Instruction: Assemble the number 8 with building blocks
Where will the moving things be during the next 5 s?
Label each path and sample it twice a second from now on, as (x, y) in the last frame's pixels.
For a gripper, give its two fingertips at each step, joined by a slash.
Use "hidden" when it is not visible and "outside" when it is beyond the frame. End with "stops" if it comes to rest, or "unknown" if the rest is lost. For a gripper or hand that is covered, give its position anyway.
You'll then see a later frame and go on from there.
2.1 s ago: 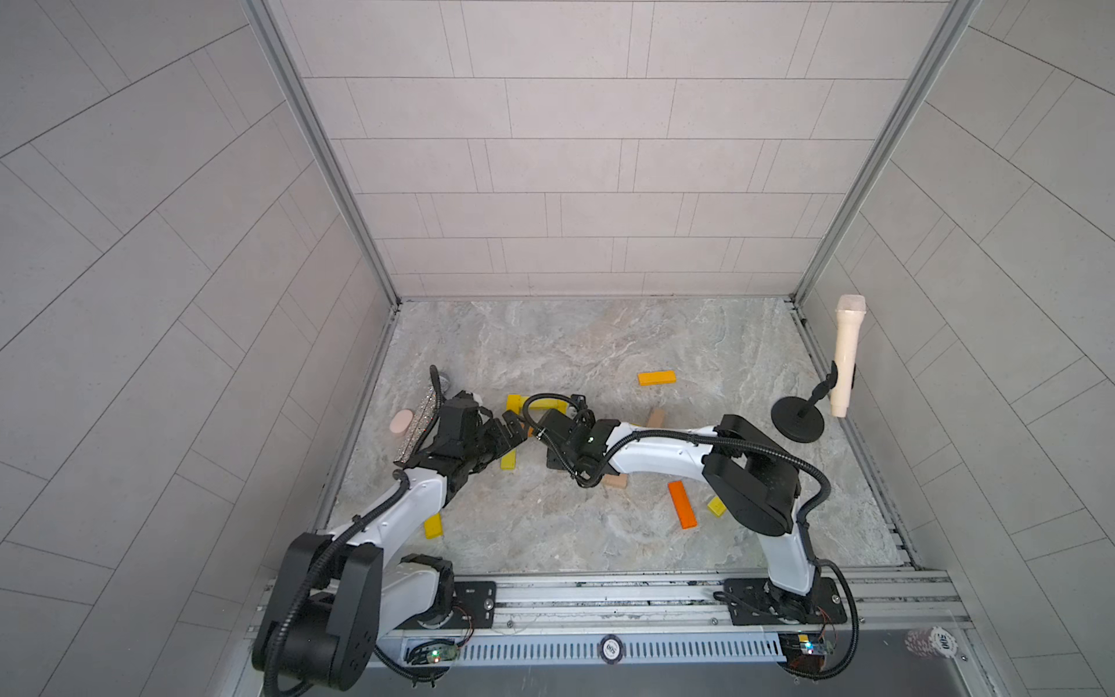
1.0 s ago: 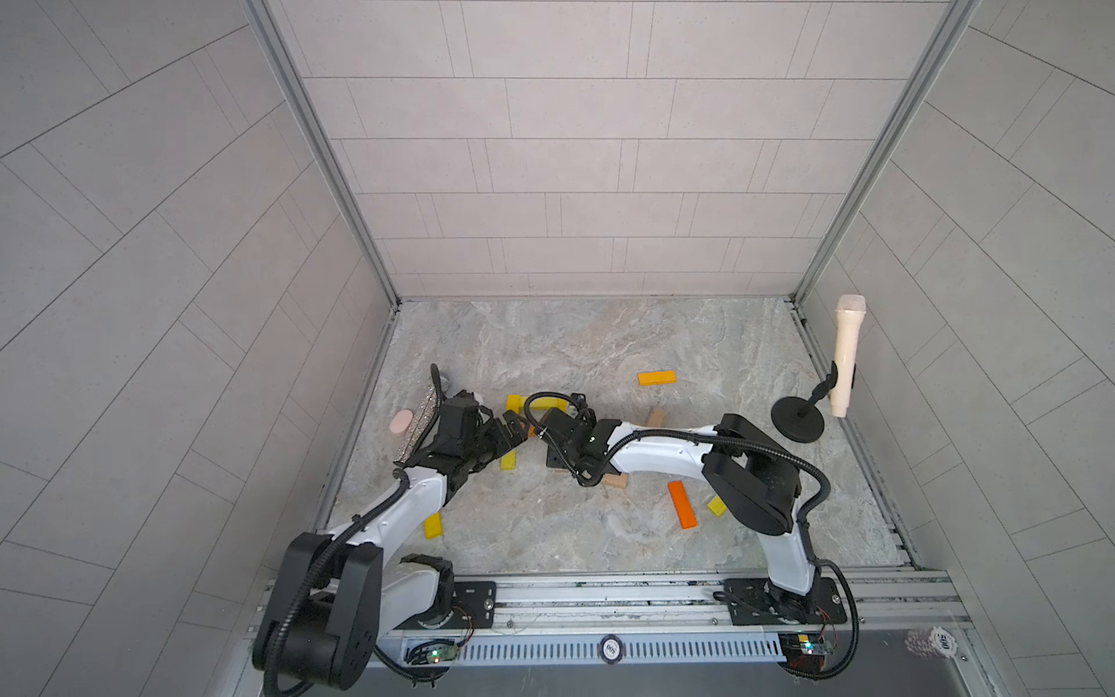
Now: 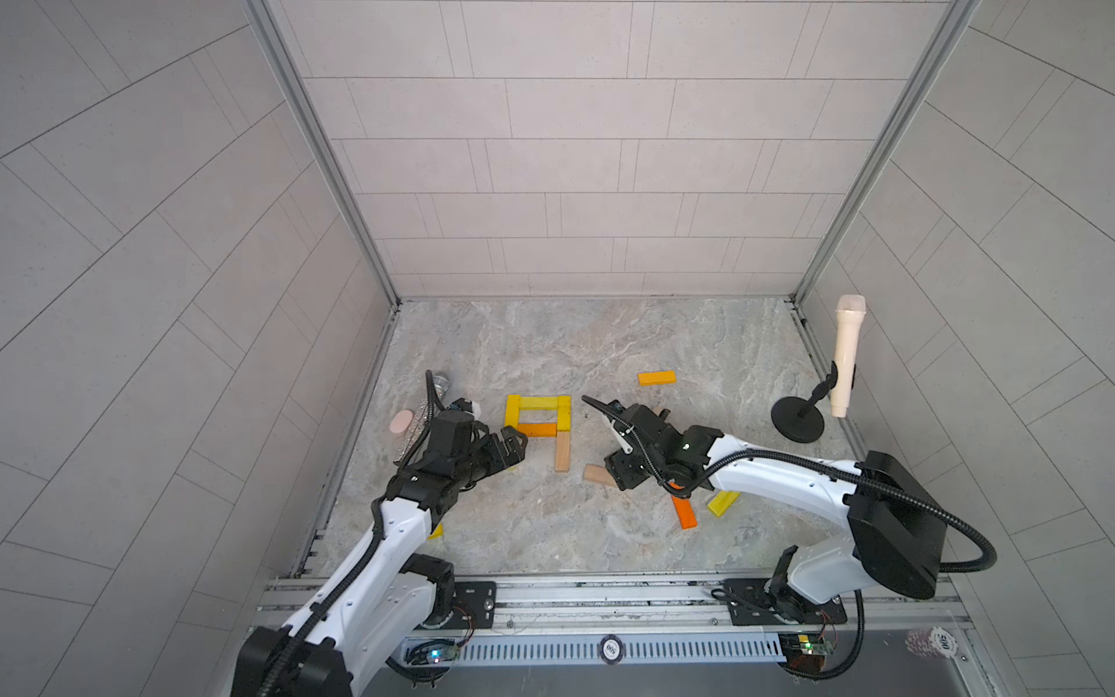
left gripper: (514, 430)/(524, 450) (513, 429)/(523, 449) (508, 427)/(518, 446) (500, 425)/(511, 444) (475, 416)/(490, 432) (452, 415)/(469, 427) (445, 416)/(465, 429) stops
right gripper: (608, 460)/(622, 486) (601, 472)/(620, 495) (591, 480)/(614, 498) (586, 480)/(611, 495) (561, 474)/(587, 487) (533, 474)/(559, 482) (526, 472)/(552, 479) stops

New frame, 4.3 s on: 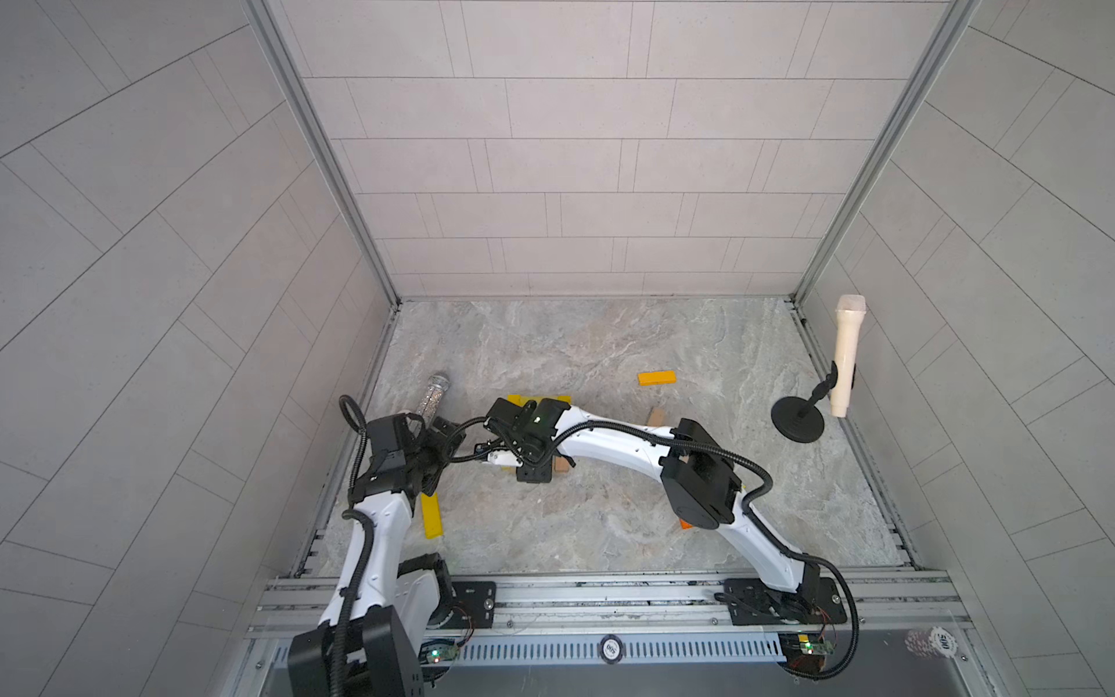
left gripper: (441, 416)/(462, 430) (441, 417)/(462, 431) (442, 418)/(463, 432) (443, 418)/(463, 432) (444, 418)/(465, 432) (444, 418)/(465, 432) (466, 413)/(484, 429) (489, 407)/(504, 425) (510, 407)/(522, 426) (522, 412)/(531, 431) (525, 415)/(534, 435)
right gripper: (519, 470)/(545, 477) (520, 470)/(546, 477) (520, 469)/(547, 476) (521, 469)/(547, 476) (523, 469)/(549, 476) (521, 467)/(547, 474) (531, 463)/(552, 477) (543, 458)/(557, 481) stops

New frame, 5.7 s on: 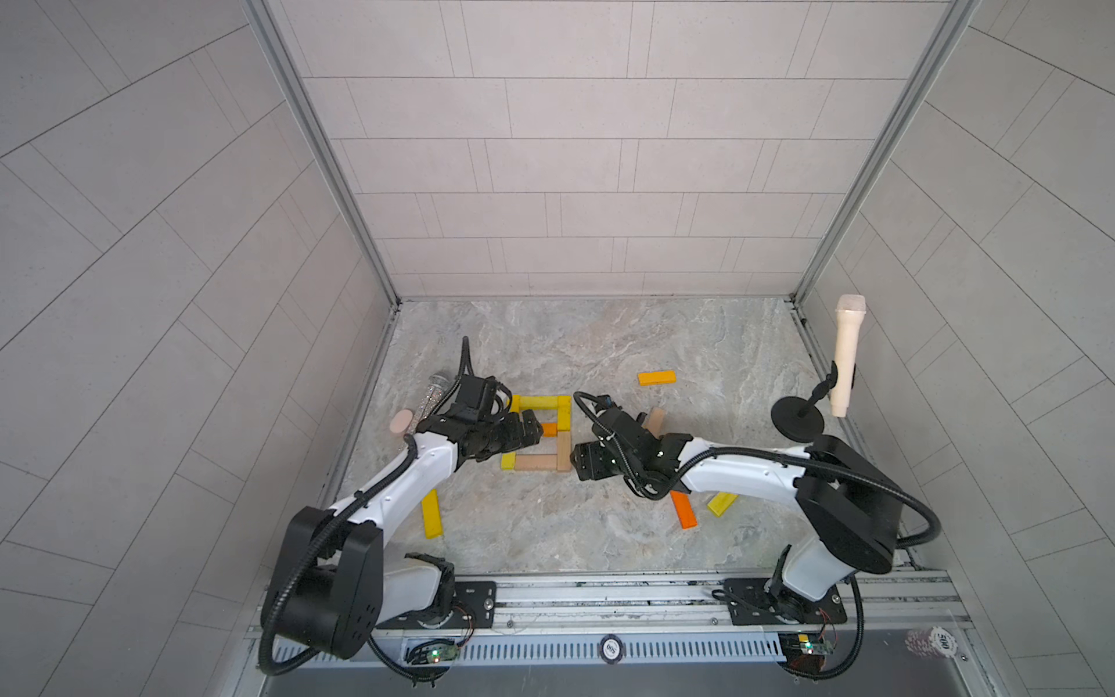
yellow block: hidden hidden (631, 443) (631, 443) hidden hidden hidden hidden hidden (606, 418) (606, 418)
left gripper: (535, 415)/(540, 436) (564, 411)/(566, 433) (588, 404)/(586, 426) (595, 374)/(587, 398) (598, 355)/(584, 380) (594, 357)/(579, 383) stops
right gripper: (573, 453)/(578, 476) (614, 450)/(620, 475) (646, 448)/(651, 474) (632, 447)/(643, 466) (616, 454)/(636, 459) (606, 448)/(625, 451) (600, 437)/(620, 439) (597, 430)/(617, 431) stops

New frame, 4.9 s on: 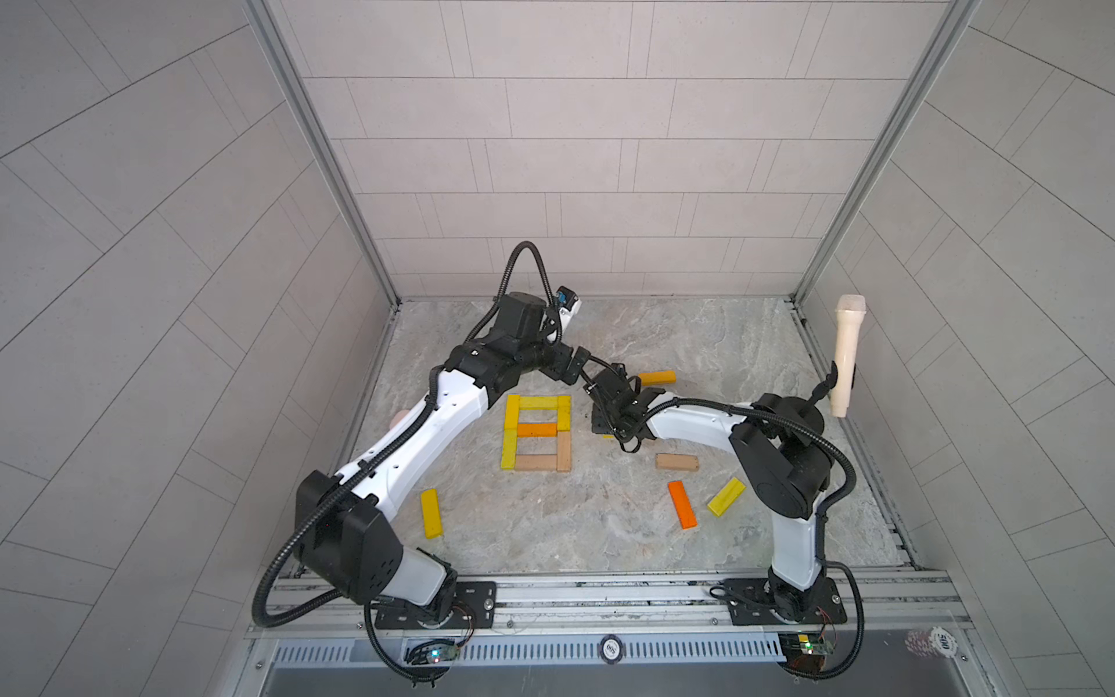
right gripper: (596, 422)/(617, 422) (592, 423)/(618, 423) (604, 404)/(617, 417) (615, 386)/(617, 409) (623, 374)/(624, 397) (629, 365)/(631, 387) (632, 367)/(633, 388) (634, 369)/(636, 389) (632, 374)/(634, 394) (615, 390)/(617, 411) (612, 394)/(614, 414)

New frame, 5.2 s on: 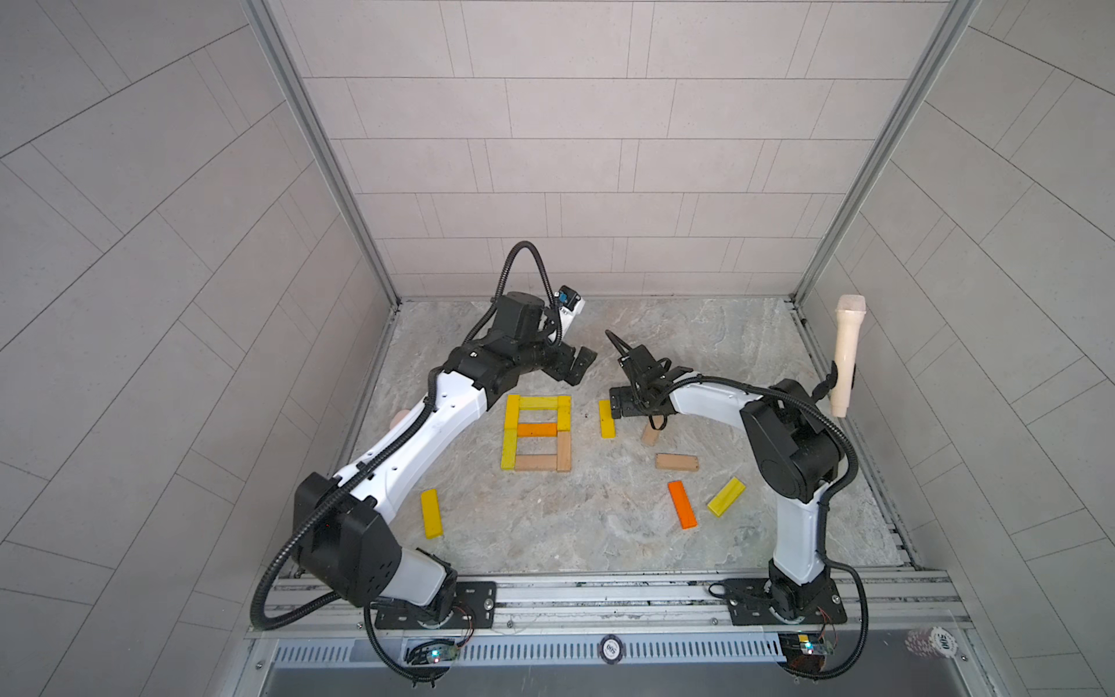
left gripper: (594, 354)/(578, 380) (599, 354)/(584, 380) (611, 373)/(605, 398) (621, 391)/(623, 414) (628, 399)/(632, 420) (632, 397)/(636, 416) (632, 396)/(636, 415) (632, 395)/(636, 414) (632, 384)/(634, 405) (625, 358)/(622, 383) (613, 342)/(608, 367)
right gripper: (611, 396)/(613, 415) (617, 389)/(618, 413) (639, 384)/(638, 405) (652, 383)/(650, 401) (650, 386)/(648, 402) (646, 387)/(644, 401) (644, 388)/(642, 401) (644, 389)/(642, 403) (647, 395)/(646, 413) (655, 413)/(654, 436) (659, 430)/(657, 454)

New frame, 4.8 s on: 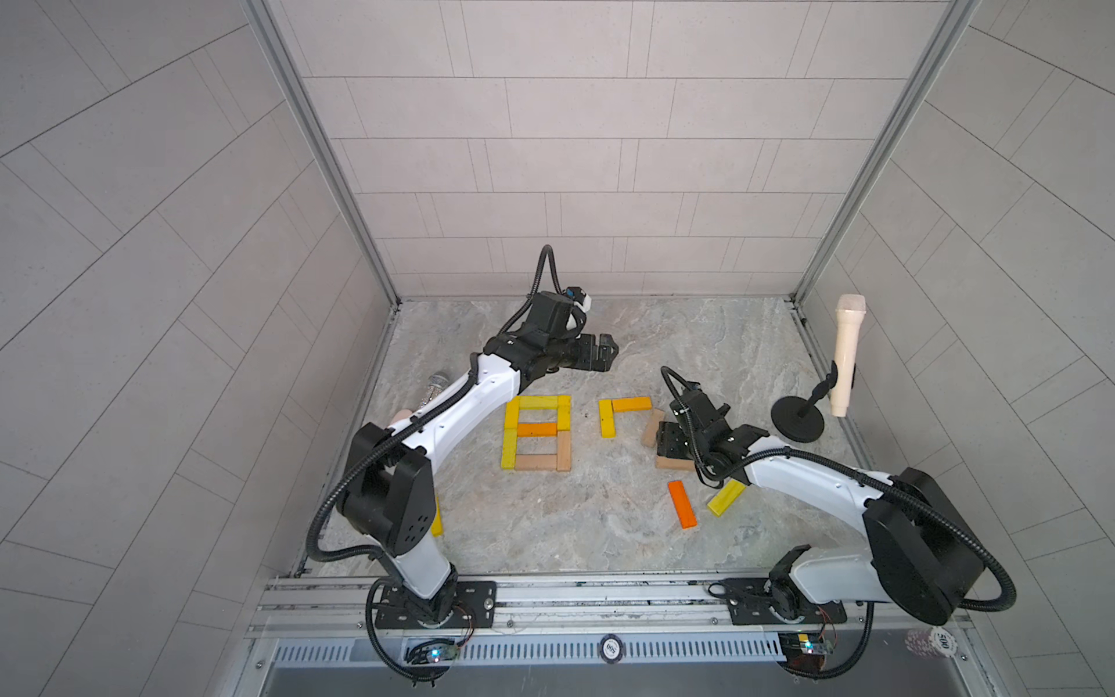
left gripper: (615, 342)/(610, 366) (610, 342)/(605, 368) (608, 342)/(603, 368) (608, 342)/(603, 368) (608, 340)/(601, 366) (606, 342)/(599, 368) (610, 347)/(599, 373) (612, 352)/(601, 378) (618, 361)/(605, 389) stops
right gripper: (660, 429)/(659, 453) (657, 432)/(655, 457) (641, 427)/(641, 450) (646, 429)/(646, 450) (650, 441)/(653, 464) (634, 446)/(641, 470) (632, 447)/(644, 473) (652, 436)/(657, 461) (660, 430)/(660, 455) (660, 425)/(660, 446) (657, 422)/(657, 441)

